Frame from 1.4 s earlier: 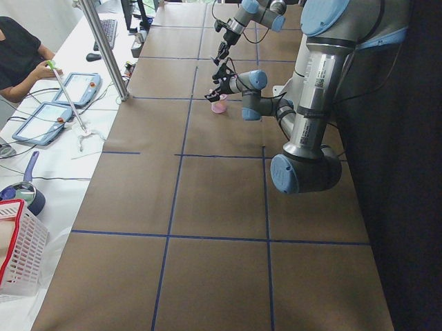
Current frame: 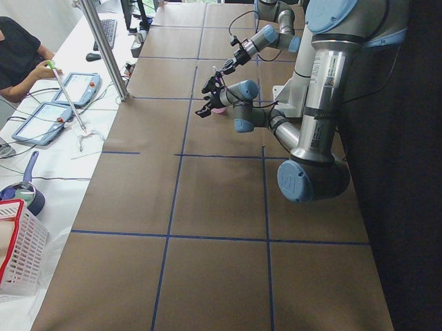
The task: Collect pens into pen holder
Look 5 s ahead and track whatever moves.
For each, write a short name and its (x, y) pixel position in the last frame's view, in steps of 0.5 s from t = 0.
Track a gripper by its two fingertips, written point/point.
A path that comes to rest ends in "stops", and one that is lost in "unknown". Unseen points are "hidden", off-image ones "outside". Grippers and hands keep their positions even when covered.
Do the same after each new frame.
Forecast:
purple pen: (219, 75) (219, 83) (219, 92) (219, 95) stops
robot's left gripper: (197, 113)/(204, 100) (197, 113)/(204, 100) (197, 114)/(204, 100) (193, 127)/(202, 115) (182, 160)/(194, 150) (174, 183)/(187, 171) (179, 190)/(189, 172) (189, 198)/(195, 176) (205, 213)/(208, 190) (210, 218)/(212, 195) (209, 221)/(211, 197)
robot's right gripper: (217, 78)/(217, 77) (216, 79)/(216, 78) (217, 80)/(217, 75) (214, 75)/(213, 70) (205, 61)/(205, 55) (200, 42)/(200, 37) (204, 21)/(202, 16) (210, 13)/(207, 7) (215, 6)/(211, 1) (217, 5)/outside (218, 5)/outside

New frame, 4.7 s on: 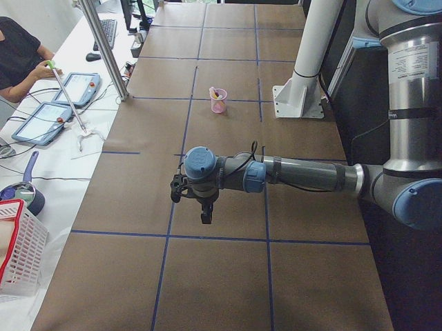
robot's left gripper: (209, 219)/(211, 195) (210, 222)/(212, 199) (210, 231)/(214, 207) (207, 237)/(212, 212) (211, 228)/(213, 203) (211, 228)/(212, 203) (209, 230)/(212, 206) (209, 235)/(213, 210) (209, 232)/(214, 208) stops

